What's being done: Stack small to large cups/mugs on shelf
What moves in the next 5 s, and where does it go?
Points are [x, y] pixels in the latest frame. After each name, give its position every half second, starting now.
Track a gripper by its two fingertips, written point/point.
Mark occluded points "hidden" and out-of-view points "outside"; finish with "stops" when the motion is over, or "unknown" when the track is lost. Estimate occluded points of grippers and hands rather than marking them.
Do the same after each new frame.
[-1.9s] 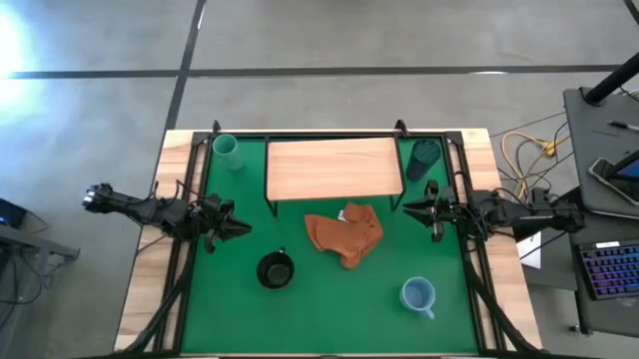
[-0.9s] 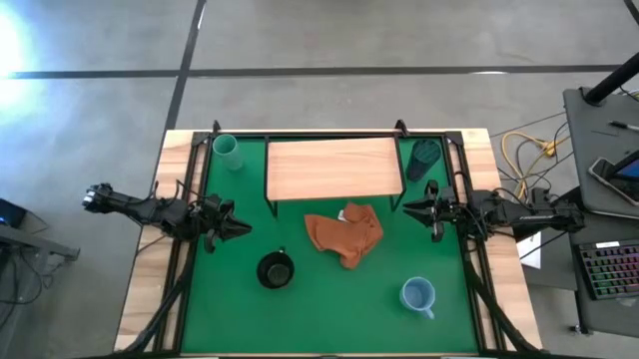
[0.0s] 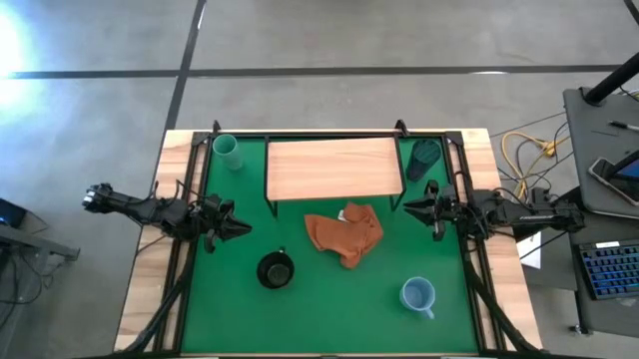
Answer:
robot's left gripper: [253, 230]/[252, 231] [246, 192]/[246, 194] [238, 182]/[237, 183] [237, 181]/[236, 182] [237, 181]/[237, 181] stops
robot's right gripper: [404, 208]/[404, 204] [493, 170]/[492, 164] [532, 157]/[527, 151] [506, 147]/[501, 142] [457, 146]/[454, 142] [441, 116]/[445, 115] [437, 133]/[442, 132] [442, 133]/[447, 132] [439, 144]/[444, 144] [436, 146]/[441, 145] [435, 148]/[440, 147]

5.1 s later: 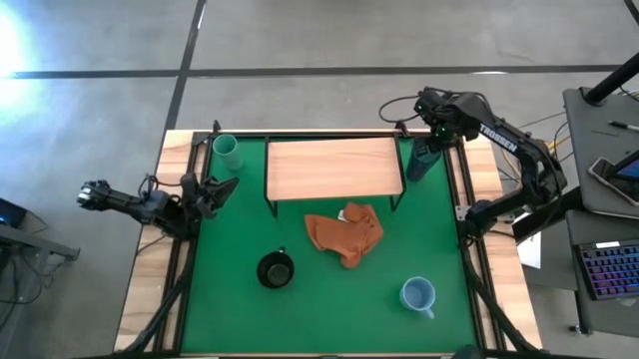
purple translucent tumbler: [422, 160] [422, 160] [432, 160] [437, 143] [423, 129] [397, 120] [382, 136] [381, 142] [385, 146] [389, 151] [392, 155]
robot's left gripper: [242, 181]/[242, 182] [242, 181]/[242, 182] [241, 181]/[241, 182] [241, 179]/[241, 180] [241, 179]/[241, 180] [232, 170]/[231, 171] [247, 172]/[247, 172] [253, 167]/[253, 167] [252, 171]/[252, 171] [260, 166]/[261, 166] [269, 166]/[269, 166]
robot's right gripper: [434, 149]/[439, 148] [433, 151]/[436, 150] [442, 153]/[443, 153] [437, 144]/[437, 144] [441, 118]/[441, 118] [415, 111]/[415, 111] [396, 126]/[396, 126] [397, 130]/[397, 130] [407, 137]/[407, 137] [409, 145]/[409, 145] [404, 147]/[407, 144]

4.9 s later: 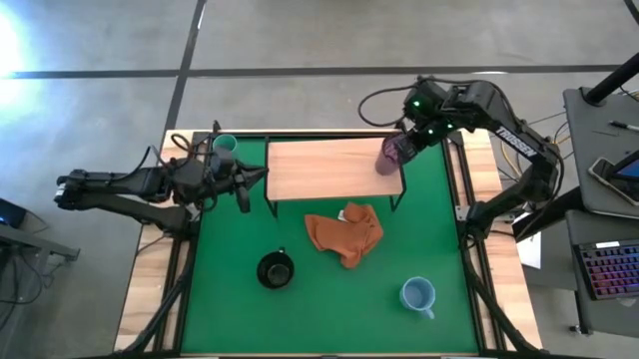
robot's left gripper: [269, 166]/[269, 167] [270, 165]/[270, 166] [261, 163]/[261, 164] [257, 164]/[257, 164] [251, 172]/[251, 172] [217, 150]/[217, 150] [207, 124]/[216, 128] [216, 125]/[224, 129] [218, 136]/[226, 139] [219, 131]/[226, 134] [220, 139]/[227, 142]
robot's right gripper: [406, 145]/[409, 144] [400, 141]/[405, 137] [405, 124]/[412, 119] [424, 145]/[429, 142] [434, 170]/[439, 168] [441, 161]/[446, 160] [441, 159]/[452, 156] [448, 157]/[459, 155] stops

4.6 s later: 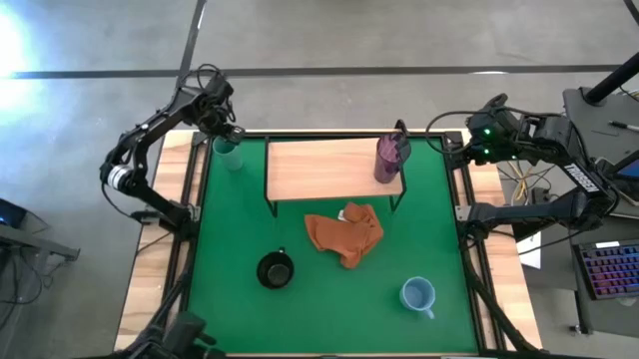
teal plastic cup: [228, 152] [231, 153] [233, 148] [249, 123] [301, 133] [315, 143] [330, 153] [342, 163] stops
robot's left gripper: [219, 133]/[227, 136] [221, 139]/[227, 141] [222, 134]/[222, 135] [231, 113]/[231, 113] [294, 118]/[294, 118] [320, 136]/[320, 136] [330, 142]/[330, 142] [333, 146]/[333, 146] stops
robot's right gripper: [445, 155]/[457, 152] [445, 155]/[457, 152] [445, 155]/[457, 152] [442, 152]/[454, 149] [434, 154]/[446, 150] [428, 134]/[438, 132] [398, 166]/[402, 163] [406, 164]/[408, 163] [394, 172]/[396, 171] [357, 157]/[357, 157] [352, 151]/[352, 151]

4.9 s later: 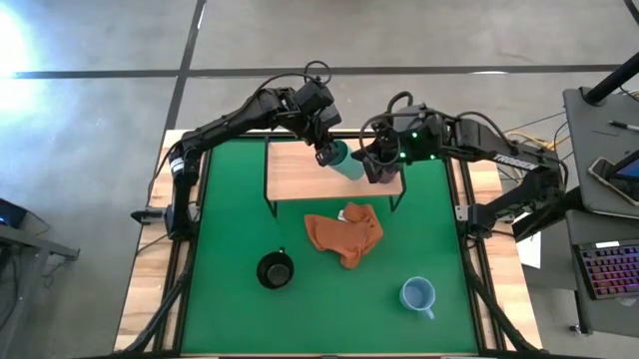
robot's left gripper: [336, 144]/[336, 144] [334, 142]/[334, 142] [336, 139]/[336, 139] [336, 137]/[336, 137] [338, 138]/[338, 138] [337, 140]/[340, 146] [340, 137]/[343, 144] [341, 135]/[344, 142] [319, 137]/[322, 144] [303, 145]/[306, 151] [281, 152]/[285, 158]
robot's right gripper: [351, 155]/[351, 155] [355, 147]/[355, 147] [353, 152]/[353, 152] [353, 155]/[353, 155] [351, 156]/[351, 156] [349, 155]/[349, 155] [351, 154]/[351, 154] [365, 150]/[365, 150] [369, 146]/[369, 146] [373, 150]/[373, 150] [385, 182]/[387, 177]

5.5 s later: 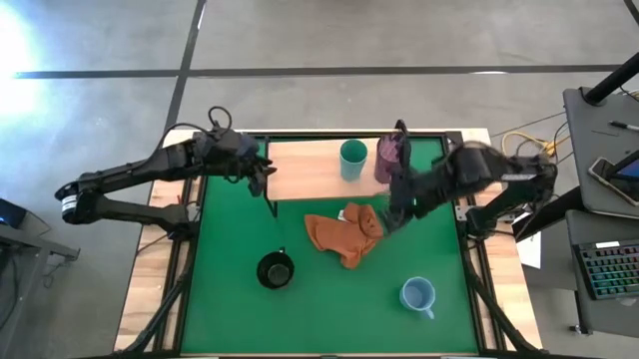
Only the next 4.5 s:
light blue mug: [418, 296] [418, 296] [418, 296] [418, 296] [418, 294] [406, 292] [372, 268] [333, 231] [311, 188] [310, 167]
robot's left gripper: [273, 161]/[276, 167] [274, 171]/[276, 178] [277, 168]/[280, 173] [280, 168]/[283, 172] [281, 168]/[284, 172] [279, 170]/[282, 175] [261, 169]/[266, 173] [249, 166]/[254, 170] [254, 140]/[258, 144] [278, 156]/[282, 161]
robot's right gripper: [390, 219]/[397, 216] [417, 269]/[427, 268] [428, 279]/[437, 276] [426, 281]/[432, 276] [421, 283]/[427, 278] [418, 283]/[418, 282] [385, 259]/[385, 258] [339, 212]/[340, 212] [314, 176]/[314, 176] [322, 158]/[322, 158]

